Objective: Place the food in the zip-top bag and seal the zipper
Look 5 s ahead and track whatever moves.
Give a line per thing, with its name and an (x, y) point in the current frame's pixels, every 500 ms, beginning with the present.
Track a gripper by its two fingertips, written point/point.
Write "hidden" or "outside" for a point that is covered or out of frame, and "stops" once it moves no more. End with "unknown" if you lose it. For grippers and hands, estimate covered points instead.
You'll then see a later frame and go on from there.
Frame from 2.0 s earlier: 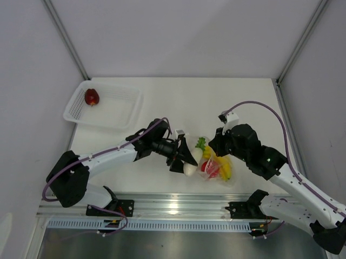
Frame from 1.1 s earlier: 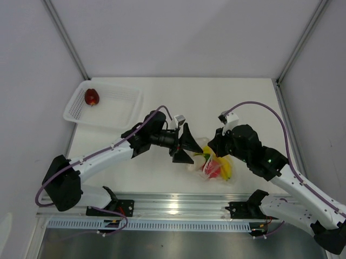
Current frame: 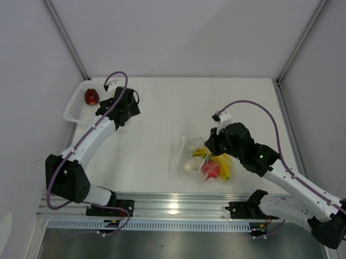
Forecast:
dark red apple: (92, 97) (92, 97) (92, 97) (92, 97) hidden (92, 97) (92, 97) (94, 99) (103, 103) (129, 116) (161, 139)
robot's left gripper: (113, 117)/(131, 110) (100, 93)/(116, 88) (85, 85)/(102, 84) (88, 88)/(104, 92) (88, 94)/(104, 96) (83, 95)/(100, 97) (87, 97)/(98, 98) (88, 100)/(100, 100) (91, 102)/(102, 96) (127, 113)/(137, 107) (157, 138)/(166, 138)
robot's right gripper: (205, 143)/(205, 143) (202, 143)/(202, 143) (199, 146)/(199, 146) (199, 149)/(199, 149) (200, 150)/(200, 150) (199, 149)/(199, 149) (198, 149)/(198, 149) (199, 150)/(199, 150) (201, 149)/(201, 149) (200, 148)/(200, 148) (202, 145)/(202, 145)

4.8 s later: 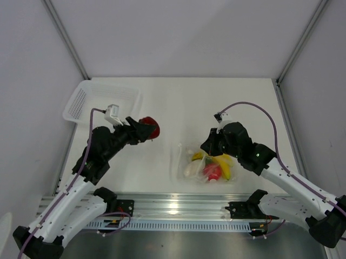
dark red apple: (149, 128) (176, 153) (186, 160) (196, 158) (206, 155) (207, 156) (207, 156) (204, 158) (202, 159) (201, 159) (207, 162)
clear zip-top bag: (205, 163) (207, 162) (206, 161) (205, 161) (206, 161) (207, 162) (207, 162) (203, 161) (200, 160) (197, 158) (202, 162)
yellow banana bunch: (217, 163) (217, 162) (216, 161) (216, 162) (216, 162) (217, 163) (217, 163) (207, 166) (200, 168) (199, 168) (205, 167)
bright red fruit: (212, 172) (211, 170) (210, 170) (208, 170) (209, 172) (210, 172) (210, 172) (203, 177) (198, 180) (194, 179) (200, 179)
robot's left gripper: (145, 127)/(154, 125) (176, 154)/(184, 155) (184, 159)/(193, 159) (189, 157)/(202, 158) (176, 147)/(188, 151) (170, 158)/(180, 162) (178, 167)/(185, 170) (190, 169)/(190, 169) (193, 155)/(193, 155) (188, 159)/(188, 159) (185, 161)/(185, 161)
robot's right gripper: (201, 146)/(201, 146) (203, 144)/(203, 144) (204, 144)/(204, 144) (205, 145)/(205, 145) (206, 145)/(206, 145) (209, 146)/(209, 146) (209, 146)/(209, 146) (213, 147)/(213, 147) (218, 142)/(218, 142) (212, 146)/(212, 146) (214, 150)/(214, 150)

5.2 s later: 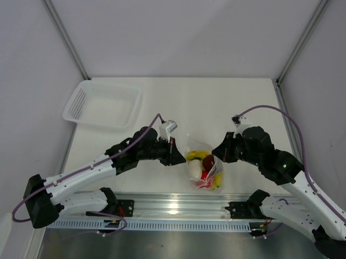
dark red apple: (210, 163) (203, 168) (199, 170) (203, 173) (204, 173) (203, 172) (205, 169) (207, 168) (207, 167) (205, 169) (197, 173)
white radish with green leaves: (195, 168) (188, 167) (184, 166) (186, 165) (187, 166) (187, 165) (189, 164) hidden hidden hidden hidden
clear zip-top bag: (204, 164) (196, 166) (191, 167) (193, 169) (194, 169) (195, 168) (198, 165) (199, 163) (200, 163) (198, 164) (192, 167)
yellow banana bunch: (208, 167) (200, 171) (196, 172) (198, 171) (199, 171) (200, 170) (203, 166) (205, 164) (206, 164) (205, 166) (200, 171)
bright red fruit: (204, 180) (190, 180) (185, 180) (188, 179) (188, 180) (188, 179) (192, 175) (194, 173) (192, 172) (189, 172) (182, 173)
robot's left gripper: (185, 160)/(185, 160) (186, 153)/(186, 153) (185, 153)/(185, 153) (186, 152)/(186, 152) (187, 152)/(187, 152) (189, 145)/(192, 153) (198, 138)/(212, 151) (194, 140)/(214, 149) (198, 143)/(211, 148) (203, 149)/(203, 149) (196, 151)/(196, 151)
robot's right gripper: (212, 151)/(212, 151) (198, 158)/(198, 158) (188, 151)/(193, 150) (192, 136)/(200, 136) (195, 137)/(199, 137) (197, 136)/(197, 136) (204, 132)/(204, 132) (207, 131)/(207, 131) (209, 130)/(209, 130) (210, 132)/(210, 132) (207, 129)/(214, 132)

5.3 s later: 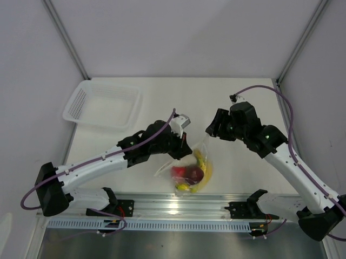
dark red apple: (194, 175) (184, 175) (175, 176) (172, 176) (171, 175) (167, 178) (168, 178) (167, 178) (168, 177) (167, 177) (164, 176)
white radish with green leaves: (187, 161) (179, 162) (173, 162) (173, 162) (173, 162) (172, 165) stops
clear zip-top bag: (188, 168) (180, 169) (173, 170) (172, 169) (171, 168) (170, 171) stops
yellow banana bunch: (197, 174) (190, 175) (184, 175) (183, 173) (182, 174) (182, 179) (183, 179) (183, 179) (184, 178) (182, 179) (179, 181)
bright red fruit: (179, 173) (171, 171) (164, 170) (163, 169) stops
robot's left gripper: (192, 151)/(192, 151) (183, 154)/(183, 154) (177, 155)/(177, 155) (177, 156)/(177, 156) (176, 155)/(176, 155) (175, 151)/(176, 158) (182, 153)/(183, 162) (183, 158)/(183, 158) (183, 157)/(183, 157) (183, 155)/(184, 159) (185, 146)/(187, 153)
robot's right gripper: (207, 130)/(217, 132) (207, 132)/(214, 132) (201, 142)/(205, 141) (195, 149)/(197, 147) (195, 150)/(195, 150) (188, 156)/(188, 156) (186, 156)/(186, 156) (186, 158)/(186, 157) (186, 158)/(187, 157) (186, 156)/(186, 156) (185, 159)/(185, 159)

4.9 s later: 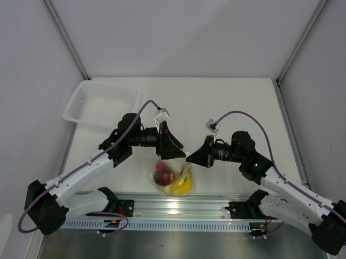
yellow banana bunch: (180, 181) (179, 182) (178, 181) (178, 181) (179, 181) (179, 182) (177, 184) (175, 185) (174, 186) (175, 185) (178, 184)
bright red fruit: (162, 168) (162, 168) (160, 167) (160, 167) (161, 169) (161, 169) (159, 169) (158, 171) (157, 173) (158, 172) (161, 173)
robot's left gripper: (183, 147)/(186, 154) (188, 151)/(189, 153) (188, 152)/(189, 152) (187, 151)/(187, 151) (185, 152)/(185, 153) (182, 154)/(182, 154) stops

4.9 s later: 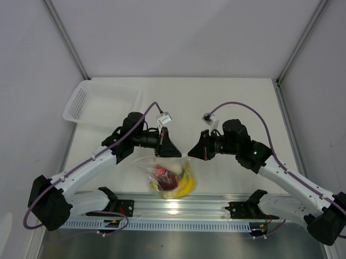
dark red apple: (168, 181) (171, 182) (174, 182) (174, 179) (178, 179) (184, 178) (188, 176) (189, 176) (190, 175) (188, 171) (192, 155)
white radish with green leaves: (173, 166) (175, 167) (177, 166) (177, 165) (181, 164) (185, 163) (189, 161) (190, 161) (191, 160) (189, 155) (191, 141)
clear zip-top bag: (168, 176) (171, 176) (173, 175) (174, 173) (178, 173) (185, 171) (189, 169) (190, 169) (191, 168) (189, 166) (191, 152)
yellow banana bunch: (177, 185) (180, 183) (181, 182) (181, 180) (185, 180) (189, 178) (193, 176) (195, 176) (196, 175) (194, 177) (197, 164)
bright red fruit: (161, 173) (163, 174) (164, 173) (164, 171) (167, 171) (173, 169) (177, 167) (178, 166) (179, 166) (179, 166) (181, 153)
robot's left gripper: (181, 155)/(181, 155) (180, 156)/(180, 156) (177, 156)/(177, 157) (174, 156)/(174, 157) (172, 157)/(172, 157) (169, 157)/(169, 157) (166, 157)/(166, 157) (162, 157)/(162, 157) (161, 156)/(161, 156) (160, 143)/(164, 145) (149, 113)/(164, 116)
robot's right gripper: (189, 153)/(189, 153) (192, 152)/(192, 152) (195, 151)/(195, 151) (198, 151)/(198, 151) (201, 150)/(201, 150) (208, 148)/(208, 148) (213, 147)/(213, 147) (216, 147)/(216, 147) (216, 147)/(216, 147) (214, 144)/(214, 144) (213, 128)/(213, 128)

